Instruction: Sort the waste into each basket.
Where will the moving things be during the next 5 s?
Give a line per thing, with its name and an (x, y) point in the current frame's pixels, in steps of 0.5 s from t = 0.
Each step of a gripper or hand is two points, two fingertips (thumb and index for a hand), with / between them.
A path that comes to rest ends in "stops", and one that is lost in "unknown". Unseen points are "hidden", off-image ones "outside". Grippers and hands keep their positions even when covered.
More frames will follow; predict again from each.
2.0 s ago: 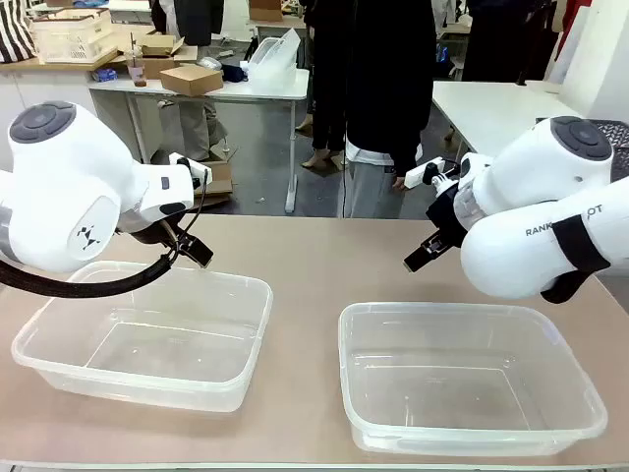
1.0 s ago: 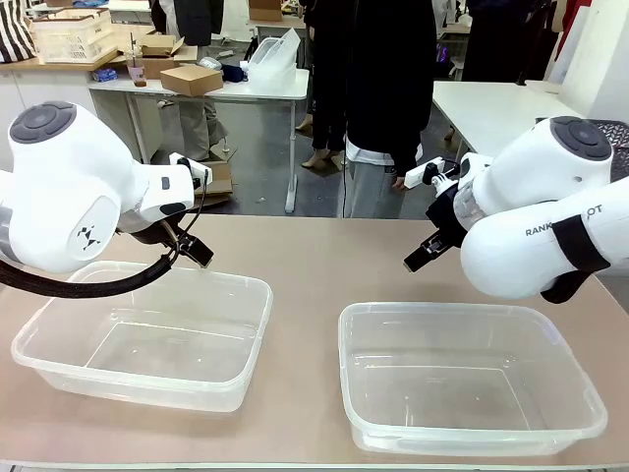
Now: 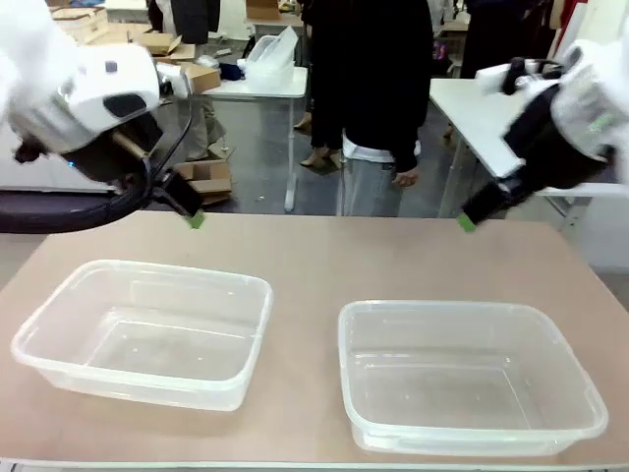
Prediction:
dark gray perforated basket: hidden hidden (544, 135) (485, 145) (515, 193) (533, 246) (533, 246) (533, 246) (528, 244) stops
crushed black can: hidden hidden hidden hidden (488, 189) (511, 244) (509, 244) (509, 244) (509, 243) (506, 240) (506, 237)
crushed red can: hidden hidden hidden (489, 138) (534, 191) (560, 250) (560, 250) (560, 250) (554, 249) (537, 226) (535, 228)
crushed red can: hidden hidden hidden hidden (480, 166) (486, 213) (486, 214) (486, 214) hidden hidden hidden
hand on the left: (417, 177)/(409, 186) outside (508, 120)/(504, 141) (448, 123)/(440, 149) (472, 146)/(459, 183) (451, 203)/(451, 229) (350, 182)/(361, 196) (489, 143)/(494, 155) (504, 208)/(496, 236) (501, 200)/(494, 230) (487, 198)/(480, 216)
hand on the right: outside outside (560, 96)/(572, 99) (506, 114)/(522, 115) (492, 146)/(504, 144) (485, 189)/(495, 186) (465, 180)/(475, 180) (484, 184)/(506, 207) (531, 213)/(558, 218) (510, 199)/(526, 208) (506, 205)/(515, 215)
robot's left gripper: (200, 224)/(154, 204) (198, 223)/(152, 203) (120, 193)/(111, 212) outside outside outside outside outside outside (30, 267)/(3, 281) (17, 274)/outside
robot's right gripper: (511, 210)/(465, 233) (516, 226)/(470, 252) (511, 176)/(481, 163) (581, 115)/(615, 31) (560, 128)/(580, 53) (571, 127)/(593, 51) (568, 129)/(588, 54) (552, 133)/(566, 61) (327, 187)/(270, 151) (335, 232)/(274, 213) (304, 280)/(237, 257)

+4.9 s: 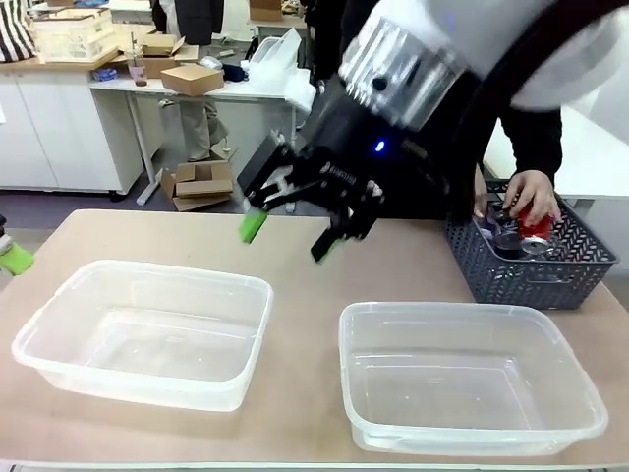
clear plastic bin: (145, 334) (145, 334) (145, 334) (145, 334) (145, 334) (145, 334) (145, 334) (147, 336) (147, 328) (146, 283) (172, 246)
crushed black can: (506, 237) hidden hidden hidden hidden hidden hidden hidden hidden hidden (524, 204)
hand on the left: (487, 199)/(482, 217) (487, 194)/(475, 212) (486, 186)/(472, 205) outside outside outside outside outside outside (506, 210)/(496, 232) (504, 221)/(504, 245)
hand on the right: (505, 206)/(514, 216) (507, 197)/(518, 209) (504, 186)/(518, 201) outside outside outside outside outside outside (506, 198)/(521, 204) (506, 198)/(537, 207)
robot's left gripper: (18, 273)/outside (18, 277)/outside (34, 276)/outside (44, 304)/(3, 300) (76, 328)/(36, 326) (81, 331)/(56, 330) (82, 333)/(61, 332) (74, 333)/(72, 333) (73, 329)/(71, 329) (50, 283)/(48, 283) (54, 249)/(51, 249)
robot's right gripper: (312, 259)/(247, 238) (273, 368)/(211, 338) (273, 381)/(210, 351) (288, 377)/(234, 346) (280, 381)/(230, 352) (265, 377)/(242, 365) (263, 370)/(256, 367) (259, 365)/(255, 363) (258, 365)/(255, 364) (291, 299)/(287, 298) (305, 270)/(300, 270)

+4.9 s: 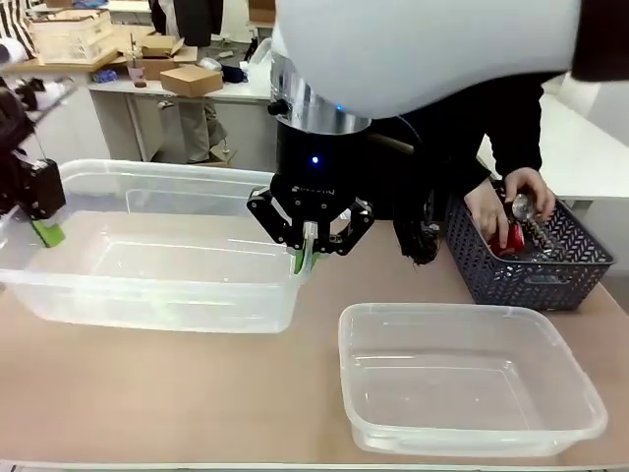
clear plastic bin: (157, 244) (230, 252) (284, 259) (308, 261) (332, 264) stops
crushed black can: (524, 204) hidden hidden hidden hidden hidden (344, 144) (350, 208) (357, 273) (361, 274) (362, 277)
crushed red can: hidden hidden hidden hidden hidden hidden hidden hidden (426, 145) (382, 197) (324, 271)
hand on the left: (503, 222)/(504, 246) (509, 217)/(505, 242) (513, 213)/(505, 239) outside outside outside (409, 152)/(399, 177) (385, 147)/(378, 161) (428, 135)/(428, 156) (403, 161)/(382, 191) (400, 184)/(374, 208)
hand on the right: (508, 201)/(540, 208) (499, 186)/(525, 202) (494, 178)/(517, 199) outside outside outside outside outside (435, 128)/(437, 153) outside outside
robot's left gripper: (55, 244)/(52, 244) (59, 258)/(56, 258) (191, 273)/(188, 274) (214, 263)/(211, 264) (221, 264)/(218, 265) stops
robot's right gripper: (306, 270)/(302, 269) (313, 269)/(308, 269) (454, 256)/(450, 256) (456, 277)/(452, 277) stops

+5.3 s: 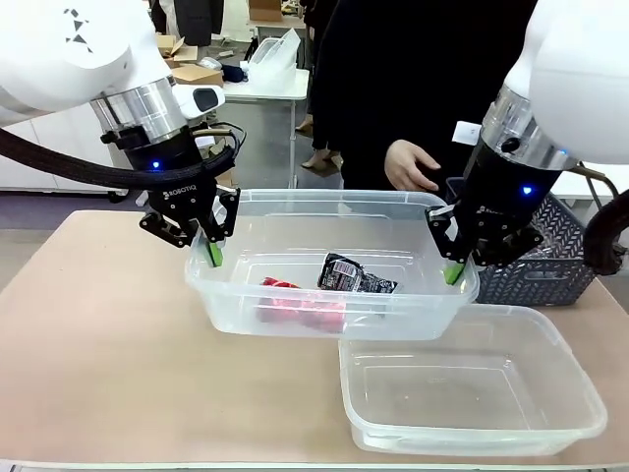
clear plastic bin: (332, 264) (332, 264) (332, 264) (332, 264) (332, 264) (332, 264) (332, 264) (333, 236) (332, 205) (330, 192) (332, 194)
crushed black can: (358, 278) (359, 278) (358, 279) (359, 281) (361, 283) (361, 283) (361, 283) (359, 258) (354, 228) (351, 216) (354, 217)
crushed red can: (302, 305) (297, 305) (297, 306) (296, 306) (294, 306) (294, 306) (294, 306) (298, 274) (300, 235) (301, 217) (303, 218)
crushed red can: hidden hidden (450, 156) (405, 192) (330, 252) (330, 252) (330, 252) (331, 227) (329, 198) (328, 186) (329, 187)
hand on the left: (439, 167)/(437, 189) (435, 171)/(434, 192) (445, 156)/(449, 182) (415, 146)/(409, 171) (351, 149)/(322, 165) (329, 162)/(322, 176) (298, 150)/(302, 184) (262, 142)/(269, 193) (260, 142)/(255, 190) (274, 142)/(256, 183) (276, 144)/(258, 184)
hand on the right: outside outside outside outside outside (450, 138)/(447, 150) (447, 142)/(424, 175) (432, 138)/(395, 197) (414, 137)/(383, 197) (405, 141)/(380, 192) (406, 142)/(381, 193)
robot's left gripper: (221, 264)/(218, 265) (221, 264)/(218, 265) (221, 264)/(218, 265) (221, 264)/(218, 265) (221, 264)/(218, 265) (221, 264)/(218, 265) (221, 264)/(218, 265) (227, 249)/(224, 249) (246, 194)/(243, 194) stops
robot's right gripper: (455, 281)/(451, 280) (455, 281)/(451, 280) (455, 281)/(451, 280) (455, 281)/(451, 280) (455, 281)/(451, 280) (455, 281)/(451, 280) (455, 281)/(451, 280) (450, 265)/(446, 264) (426, 201)/(423, 201) stops

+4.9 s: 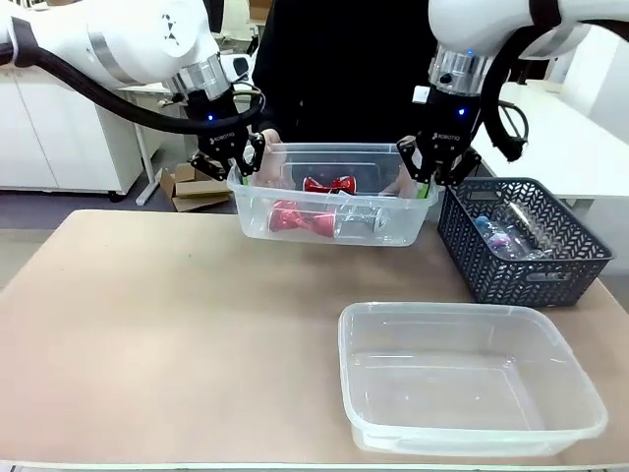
clear plastic bin: (332, 194) (332, 194) (329, 194) (329, 195) (329, 198) (329, 198) (329, 199) (326, 198) (310, 191) (295, 183) (248, 194)
crushed black can: (354, 217) (354, 217) (354, 217) (353, 218) (351, 220) (351, 220) (351, 221) (348, 220) (333, 212) (317, 205) (261, 216)
crushed red can: (303, 218) (303, 218) (302, 221) (303, 224) (304, 227) (304, 228) (304, 230) (301, 230) (287, 222) (270, 215) hidden
crushed red can: (329, 187) (329, 187) (329, 188) (329, 190) (328, 193) (328, 193) (328, 194) (325, 193) (309, 187) (297, 179) hidden
hand on the left: (276, 144)/(258, 184) (275, 144)/(258, 184) (276, 145)/(261, 188) (278, 146)/(267, 191) (276, 148)/(265, 192) (275, 149)/(265, 192) (271, 154)/(263, 194) (265, 157)/(258, 195) (248, 152)/(242, 189) outside outside
hand on the right: (406, 142)/(381, 193) (406, 142)/(381, 193) (406, 143)/(381, 194) (405, 145)/(380, 195) (403, 148)/(378, 196) (402, 149)/(378, 196) (397, 152)/(378, 197) (390, 153)/(375, 196) (373, 146)/(358, 189) (363, 140)/(348, 184) (371, 142)/(358, 178)
robot's left gripper: (248, 195)/(246, 196) (248, 196)/(246, 196) (266, 186)/(225, 197) (264, 187)/(230, 197) (270, 180)/(224, 193) (270, 181)/(225, 195) (272, 173)/(226, 186) (222, 147)/(164, 162) (188, 212)/(129, 224) (237, 241)/(178, 251) (415, 385)/(344, 381)
robot's right gripper: (423, 204)/(420, 203) (423, 204)/(419, 204) (444, 202)/(400, 196) (439, 201)/(402, 196) (449, 199)/(399, 193) (448, 200)/(398, 194) (451, 192)/(400, 186) (522, 212)/(451, 189) (552, 279)/(481, 245) (584, 303)/(506, 272) outside/(608, 286)

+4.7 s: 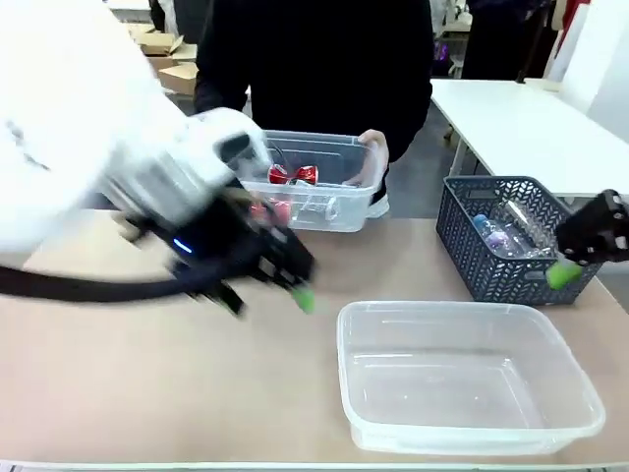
clear plastic bin: (290, 180) (219, 203) (149, 227) (106, 241) stops
clear plastic bin: (468, 379) (468, 379) (468, 379) (468, 379) (468, 379) (472, 380) (476, 382) stops
crushed black can: (310, 203) (228, 224) (147, 246) (98, 259) stops
crushed red can: (262, 211) hidden hidden hidden (108, 260) stops
crushed red can: (293, 175) hidden hidden hidden hidden hidden hidden (103, 247) stops
clear plastic cup: (528, 227) (528, 227) (528, 227) (528, 227) (528, 227) (528, 227) (528, 227) (526, 227) (519, 225) (512, 230) (508, 232)
hand on the left: outside outside outside (157, 172)/(165, 190) outside outside outside (513, 214)/(513, 236) (513, 214)/(500, 233) (496, 213)/(494, 231) (489, 219)/(475, 221)
hand on the right: (361, 139)/(346, 183) (378, 144)/(365, 175) (395, 148)/(385, 167) (412, 147)/(403, 158) (429, 137)/(422, 147) (456, 158)/(457, 171) (482, 180)/(493, 196) (506, 194)/(523, 215) (512, 189)/(525, 210) (496, 207)/(519, 209) (496, 212)/(520, 209)
robot's left gripper: (315, 309)/(252, 314) (423, 382)/(353, 378) (405, 397)/(337, 389) (381, 389)/(316, 386) (392, 388)/(327, 387) (380, 380)/(318, 382) (378, 382)/(318, 385) (379, 383)/(318, 386) (378, 382)/(318, 385) (376, 389)/(327, 391) (363, 391)/(351, 392)
robot's right gripper: outside/(560, 282) outside/(602, 287) outside/(554, 278) (612, 349)/(542, 339) outside/(558, 347) (584, 379)/(525, 377) (584, 379)/(525, 377) (584, 379)/(525, 377) (584, 379)/(525, 377) (585, 374)/(525, 372) (573, 377)/(534, 376)

